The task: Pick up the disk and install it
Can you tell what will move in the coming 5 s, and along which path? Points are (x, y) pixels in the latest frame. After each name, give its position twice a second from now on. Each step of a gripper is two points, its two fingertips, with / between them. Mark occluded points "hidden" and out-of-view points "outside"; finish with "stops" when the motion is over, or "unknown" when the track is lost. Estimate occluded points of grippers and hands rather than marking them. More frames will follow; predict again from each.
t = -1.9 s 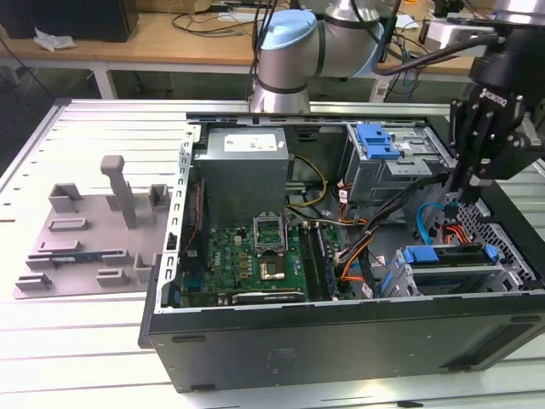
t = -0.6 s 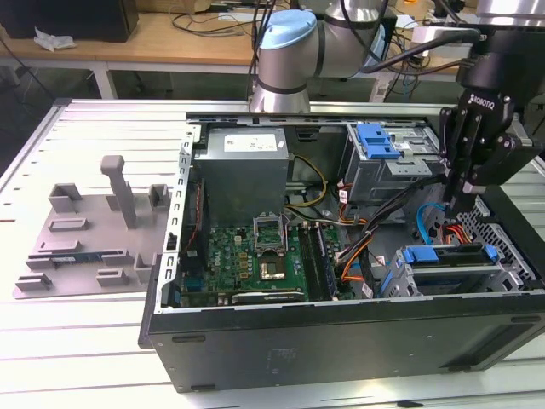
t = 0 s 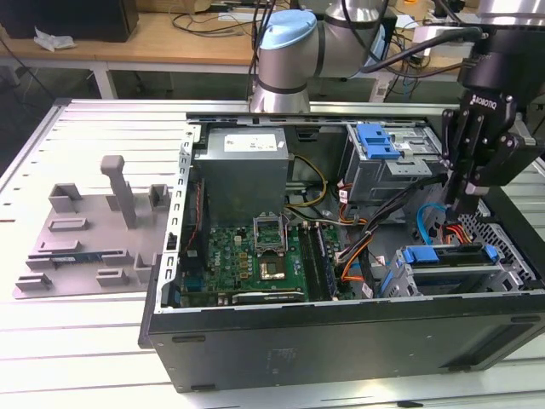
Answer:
gripper: (455, 203)/(464, 211) (453, 206)/(462, 215) (451, 207)/(460, 215) (451, 207)/(460, 215) (449, 206)/(457, 214) (451, 209)/(454, 211) (452, 210)/(454, 213) (453, 213)/(456, 216) (458, 218)/(461, 221) (454, 226)/(457, 229) (456, 228)/(458, 232)

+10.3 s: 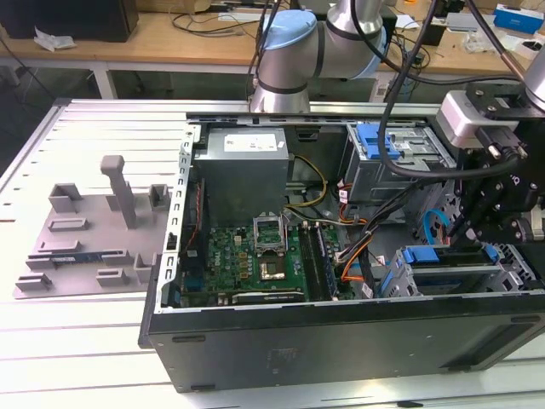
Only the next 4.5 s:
gripper: (458, 237)/(460, 241) (458, 238)/(460, 242) (457, 240)/(459, 244) (455, 242)/(458, 246) (453, 243)/(456, 248) (455, 230)/(464, 245) (464, 219)/(473, 234) (473, 216)/(480, 227) (477, 221)/(477, 221) (477, 221)/(477, 221)

